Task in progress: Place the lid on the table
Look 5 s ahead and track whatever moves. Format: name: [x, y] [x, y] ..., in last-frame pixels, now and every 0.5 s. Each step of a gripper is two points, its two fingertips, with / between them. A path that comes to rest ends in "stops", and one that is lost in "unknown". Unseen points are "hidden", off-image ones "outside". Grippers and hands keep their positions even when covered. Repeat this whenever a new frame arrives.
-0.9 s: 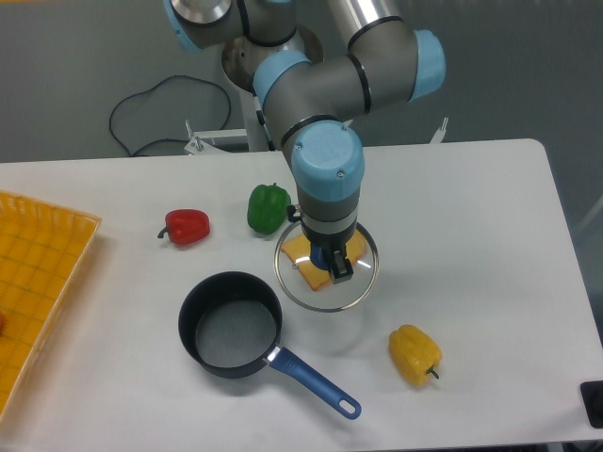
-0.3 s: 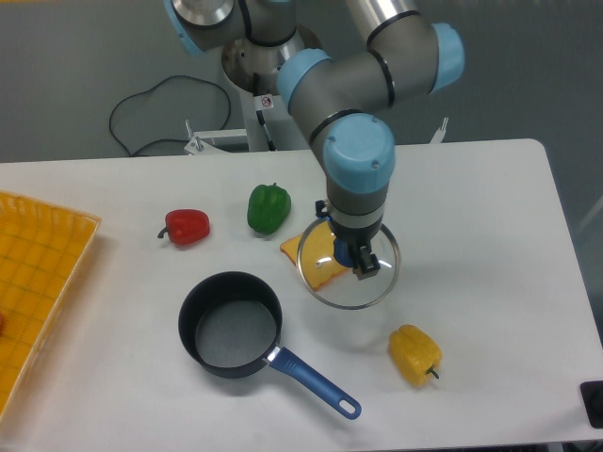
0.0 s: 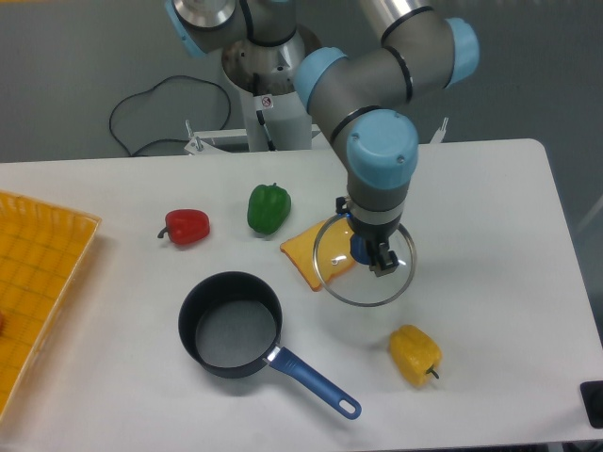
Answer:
glass lid with blue knob: [365, 261] [390, 260] [414, 257] [426, 259] [431, 259] stops
gripper: [373, 262]/[364, 239] [397, 262]/[389, 239] [421, 261]/[413, 239] [439, 264]/[429, 242] [445, 259]/[435, 237] [447, 261]/[437, 239] [446, 263]/[435, 239] [447, 266]/[434, 238] [446, 268]/[432, 237] [452, 270]/[433, 228] [456, 273]/[435, 230]

